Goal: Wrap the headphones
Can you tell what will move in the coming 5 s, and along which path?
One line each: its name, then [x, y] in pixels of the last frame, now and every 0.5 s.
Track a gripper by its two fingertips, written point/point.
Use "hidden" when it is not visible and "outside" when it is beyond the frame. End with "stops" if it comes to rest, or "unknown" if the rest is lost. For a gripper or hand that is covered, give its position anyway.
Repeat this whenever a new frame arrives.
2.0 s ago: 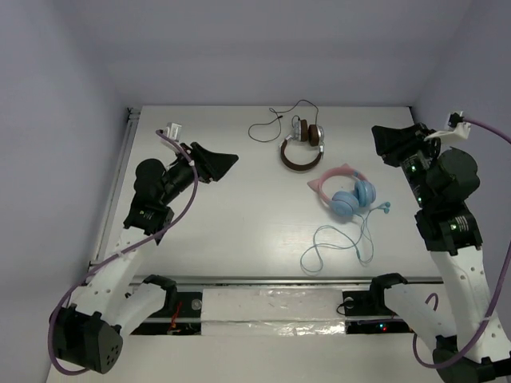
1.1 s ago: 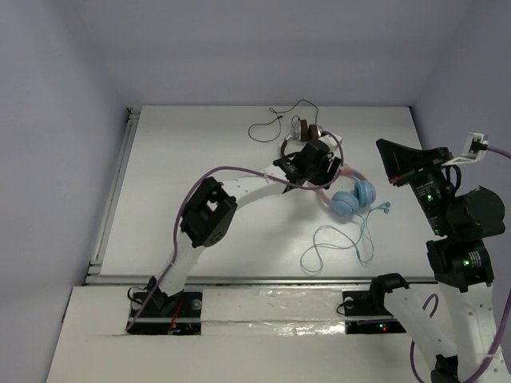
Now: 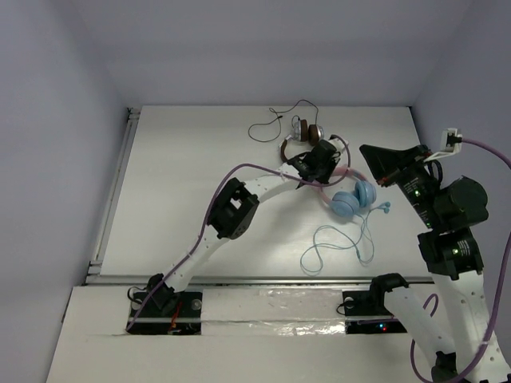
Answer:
pink and blue cat-ear headphones: [346, 192] [340, 193] [333, 189] [307, 170] [266, 107] [259, 72] [258, 56] [243, 57] [228, 115] [240, 163] [264, 206]
robot's left gripper: [325, 177]/[328, 179] [305, 180]/[317, 185] [313, 181]/[316, 182] [278, 150]/[282, 151] [234, 102]/[238, 102] [220, 69]/[224, 69] [221, 52]/[225, 51] [196, 35]/[201, 34] [193, 117]/[197, 115] [205, 158]/[209, 157] [241, 199]/[244, 199]
robot's right gripper: [361, 145]/[361, 145] [356, 147]/[356, 147] [356, 147]/[356, 147] [347, 142]/[347, 142] [308, 151]/[317, 141] [290, 168]/[299, 161] [285, 172]/[293, 165] [290, 190]/[290, 190] [328, 149]/[328, 149] [324, 97]/[324, 97] [274, 102]/[274, 102]

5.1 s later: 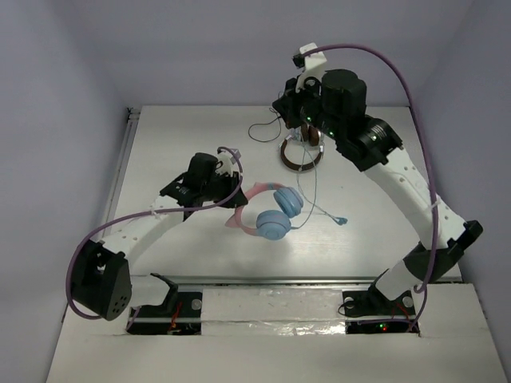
pink and blue cat-ear headphones: [267, 211] [291, 238] [296, 224] [296, 204] [294, 177] [293, 151] [289, 149] [287, 149] [285, 146] [285, 142] [283, 135]
robot's left gripper: [244, 201]/[247, 202] [273, 223]/[275, 224] [281, 198]/[283, 200] [275, 182]/[277, 184] [266, 150]/[268, 152] [258, 133]/[262, 135] [251, 132]/[255, 133] [249, 132]/[253, 133] [246, 124]/[250, 125] [246, 123]/[250, 125] [245, 118]/[249, 119]
robot's right gripper: [272, 103]/[272, 103] [267, 114]/[267, 114] [293, 136]/[293, 136] [278, 149]/[278, 149] [272, 173]/[274, 172] [270, 195]/[271, 193] [275, 201]/[277, 195] [278, 201]/[282, 191] [281, 192]/[287, 188] [273, 198]/[285, 195] [268, 202]/[273, 201]

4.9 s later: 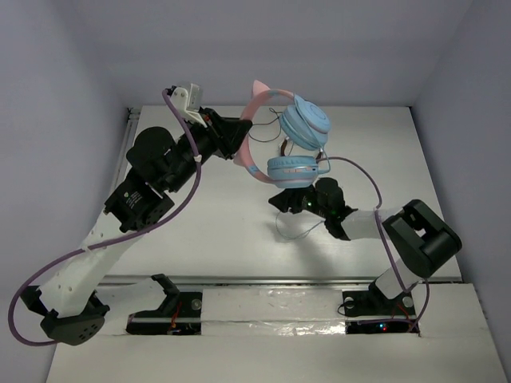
pink and blue cat-ear headphones: [286, 138] [265, 118] [242, 148] [250, 184] [262, 212] [263, 225] [267, 230] [265, 219] [265, 201] [262, 178] [259, 167]
robot's left gripper: [246, 119]/[250, 120] [219, 112]/[224, 112] [202, 156]/[206, 155] [218, 186]/[222, 185] [230, 207]/[234, 207] [231, 218]/[235, 219] [236, 213]/[239, 215] [235, 203]/[239, 204] [234, 183]/[238, 184] [227, 165]/[231, 165] [220, 154]/[224, 155]
robot's right gripper: [268, 201]/[274, 199] [259, 221]/[259, 221] [256, 247]/[256, 247] [267, 226]/[267, 226] [274, 202]/[274, 202] [288, 180]/[288, 180] [303, 181]/[303, 181] [309, 176]/[309, 176] [296, 192]/[296, 192] [284, 200]/[284, 200] [275, 204]/[275, 204]

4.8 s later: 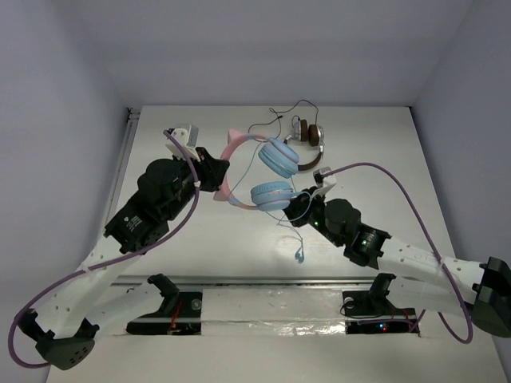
pink and blue cat-ear headphones: [259, 172] [258, 161] [259, 154] [259, 153] [259, 154] [259, 153] [255, 150] [251, 155] [265, 186] [269, 201] [267, 209]
robot's left gripper: [223, 160]/[227, 161] [218, 150]/[222, 150] [219, 146]/[223, 145] [221, 146]/[225, 146] [221, 146]/[225, 146] [220, 146]/[225, 146] [213, 143]/[218, 142] [212, 155]/[216, 154] [228, 185]/[232, 185] [239, 195]/[242, 196] [236, 201]/[240, 201]
robot's right gripper: [279, 201]/[279, 201] [270, 206]/[270, 206] [259, 208]/[268, 204] [268, 210]/[283, 207] [272, 217]/[290, 217] [273, 224]/[273, 224] [263, 245]/[263, 245] [258, 262]/[258, 262] [255, 234]/[255, 234] [269, 206]/[269, 206] [288, 179]/[288, 179]

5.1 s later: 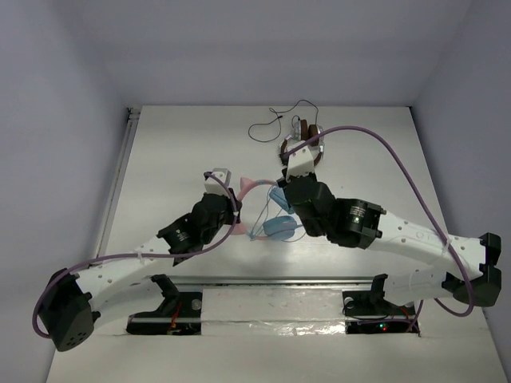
pink and blue cat-ear headphones: [266, 211] [269, 219] [272, 223] [274, 216] [272, 210] [275, 196] [277, 193] [277, 189] [276, 190] [278, 193] [278, 194]
robot's left gripper: [236, 202]/[240, 202] [235, 209]/[239, 210] [242, 211]/[245, 212] [243, 202]/[246, 203] [239, 195]/[243, 196] [241, 185]/[245, 185] [245, 183]/[248, 183] stops
robot's right gripper: [291, 175]/[291, 175] [301, 158]/[301, 158] [305, 154]/[305, 154] [304, 171]/[304, 171] [288, 187]/[288, 187] [272, 196]/[273, 196] [267, 202]/[269, 201] [276, 204]/[279, 203] [280, 200]/[291, 196] [274, 198]/[285, 194] [271, 190]/[281, 185]

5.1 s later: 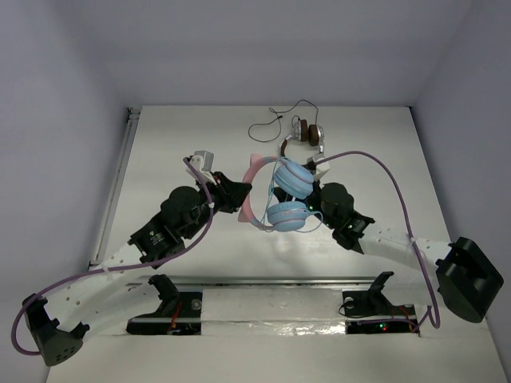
pink and blue cat-ear headphones: [279, 194] [278, 189] [280, 177] [278, 170] [269, 174] [268, 184] [266, 193] [267, 196] [266, 191] [270, 200] [277, 211]
robot's left gripper: [246, 183]/[250, 184] [245, 179]/[248, 179] [243, 168]/[247, 168] [242, 161]/[246, 161] [233, 174]/[236, 173] [236, 186]/[239, 185] [233, 201]/[237, 200] [237, 204]/[240, 203] [239, 202]/[243, 201] [240, 204]/[244, 203] [248, 211]/[252, 210]
robot's right gripper: [273, 188]/[283, 184] [273, 190]/[273, 190] [274, 204]/[274, 204] [269, 212]/[269, 212] [263, 223]/[263, 223] [257, 221]/[257, 221] [260, 222]/[260, 222] [263, 217]/[263, 220] [262, 201]/[260, 211] [258, 195]/[255, 205] [274, 182]/[268, 193]

